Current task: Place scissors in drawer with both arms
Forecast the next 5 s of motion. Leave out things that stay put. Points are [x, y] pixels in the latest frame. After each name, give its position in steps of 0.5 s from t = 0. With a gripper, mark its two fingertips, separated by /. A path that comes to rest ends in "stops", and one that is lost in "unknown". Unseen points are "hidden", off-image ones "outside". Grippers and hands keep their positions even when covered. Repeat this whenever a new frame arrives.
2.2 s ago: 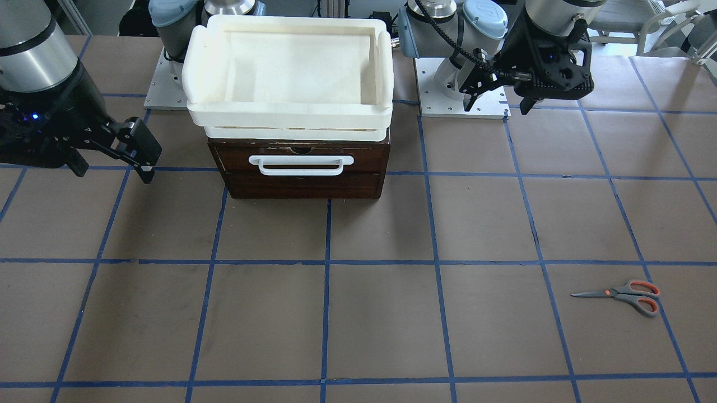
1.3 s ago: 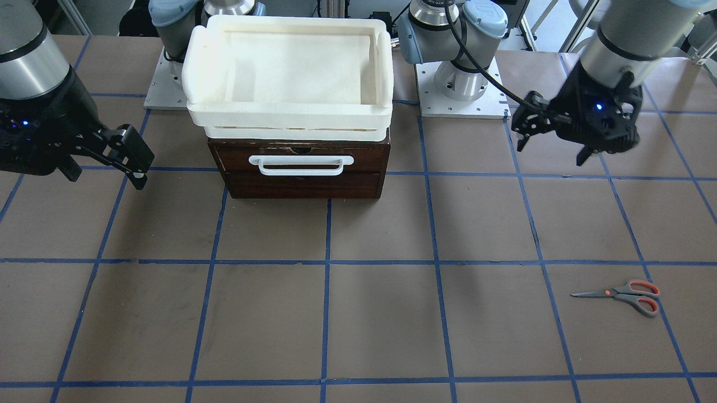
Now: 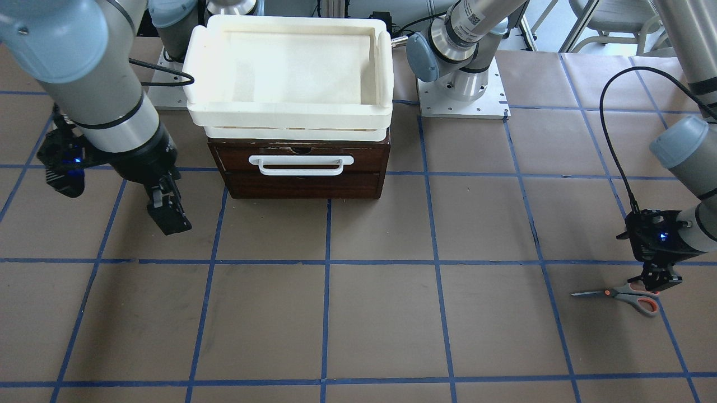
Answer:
robot's left gripper: [629, 280]/[618, 240] [637, 301]/[629, 263] [629, 307]/[623, 270] [623, 309]/[617, 274] [623, 310]/[618, 281] [622, 308]/[618, 286] [623, 305]/[620, 289] [627, 303]/[624, 290] [633, 305]/[629, 291] [626, 298]/[622, 284] [623, 296]/[618, 281]
robot's right gripper: [185, 226]/[176, 179] [237, 233]/[237, 185] [267, 234]/[268, 188] [285, 230]/[286, 185] [290, 226]/[293, 182] [290, 217]/[294, 174] [289, 214]/[294, 171] [290, 209]/[295, 166] [291, 203]/[295, 160] [298, 202]/[301, 160] [299, 204]/[302, 162]

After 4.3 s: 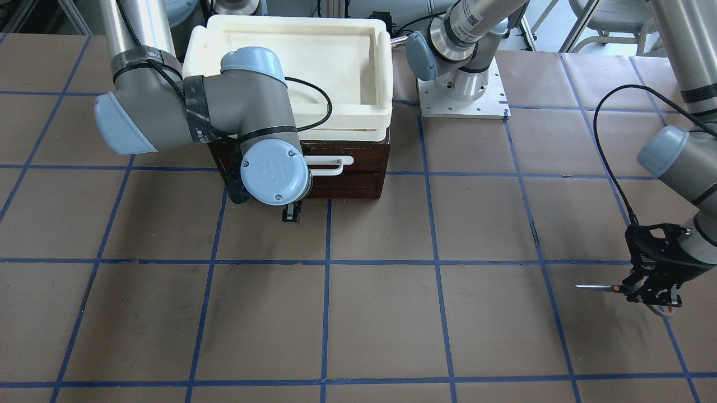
scissors with orange and grey handles: [631, 292] [628, 290] [624, 287] [620, 282] [614, 266] [607, 250] [597, 222] [585, 188] [576, 169] [570, 168] [565, 167]
wooden drawer with white handle: [299, 141] [299, 141] [299, 141] [299, 142] [299, 149] [298, 155] [298, 161] [297, 167] [297, 173] [296, 178] [296, 184]
robot's left gripper: [629, 300]/[624, 286] [624, 297]/[620, 283] [619, 294]/[615, 279] [618, 293]/[613, 278] [613, 291]/[609, 277] [604, 265]/[599, 250] [597, 224]/[591, 209] [576, 186]/[569, 171] [566, 175]/[560, 160] [556, 172]/[551, 157] [554, 171]/[549, 157]
robot's right gripper: [296, 202]/[299, 160] [299, 203]/[302, 161] [300, 206]/[303, 164] [301, 208]/[303, 166] [302, 217]/[304, 176] [297, 232]/[297, 190] [296, 243]/[293, 201] [298, 253]/[294, 210] [295, 262]/[290, 218] [293, 269]/[287, 225] [294, 279]/[288, 234]

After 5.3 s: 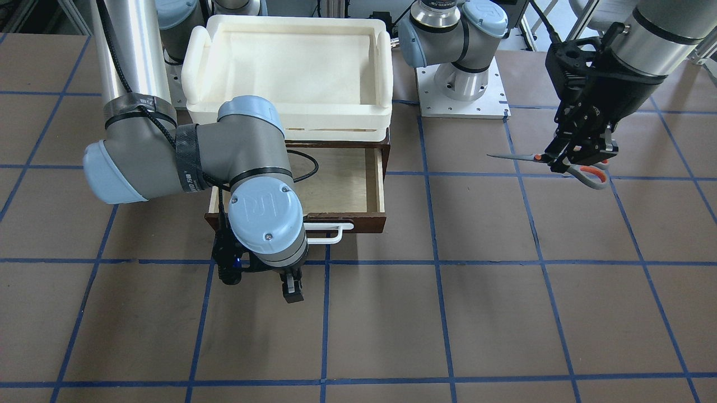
scissors with orange and grey handles: [561, 166] [561, 166] [561, 166] [561, 166] [541, 166] [520, 166] [481, 172] [435, 182] [395, 190] [361, 197] [343, 197]
robot's left gripper: [553, 171]/[548, 157] [552, 171]/[547, 157] [552, 172]/[547, 157] [552, 172]/[547, 157] [542, 174]/[536, 159] [510, 172]/[505, 157] [477, 173]/[473, 157] [438, 192]/[434, 177] [383, 197]/[380, 182] [353, 204]/[351, 190] [331, 201]/[331, 187]
robot's right gripper: [294, 283]/[288, 238] [290, 289]/[284, 243] [280, 299]/[275, 252] [277, 302]/[272, 254] [272, 300]/[267, 252] [230, 290]/[212, 243] [143, 264]/[106, 227] [111, 236]/[60, 209] [101, 228]/[40, 209] [100, 214]/[34, 201] [110, 195]/[41, 188]

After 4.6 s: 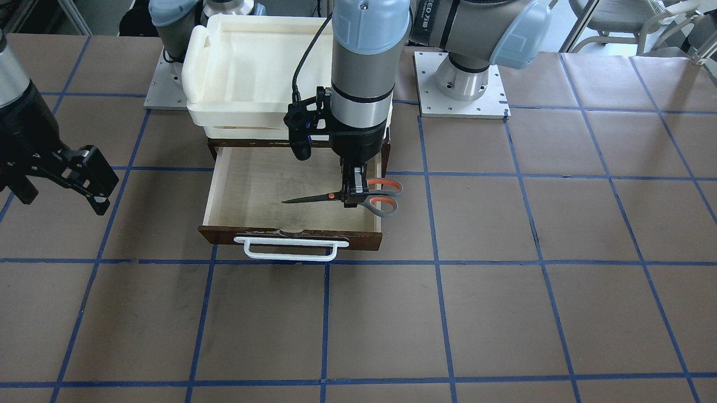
scissors with orange and grey handles: [354, 198] [339, 196] [325, 194] [317, 194] [314, 193] [312, 191] [310, 191] [310, 190] [311, 196] stops
robot's left gripper: [348, 204]/[346, 190] [328, 199]/[328, 185] [319, 198]/[318, 184] [313, 200]/[313, 186] [309, 197]/[308, 184] [307, 197]/[307, 183] [306, 196]/[306, 182] [305, 195]/[305, 181] [303, 198]/[303, 182] [300, 204]/[300, 181] [302, 206]/[302, 182]
robot's right gripper: [102, 210]/[35, 199] [112, 190]/[44, 183] [141, 175]/[75, 172] [162, 166]/[98, 164] [171, 163]/[107, 162] stops

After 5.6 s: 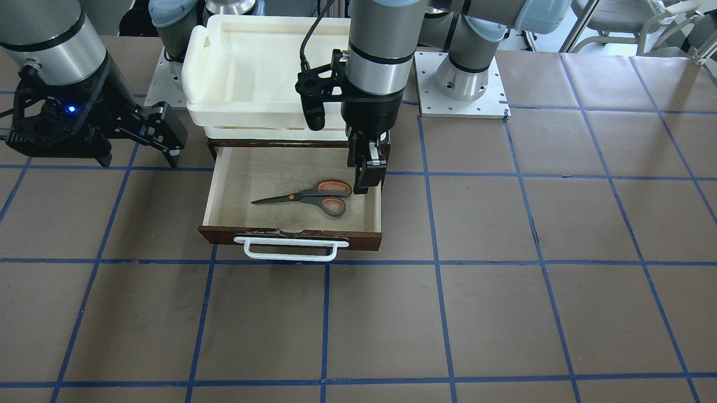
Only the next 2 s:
robot's left gripper: [360, 192]/[354, 167] [460, 163]/[435, 131] [566, 148]/[507, 124] [542, 140]/[485, 131] [509, 128]/[453, 123]

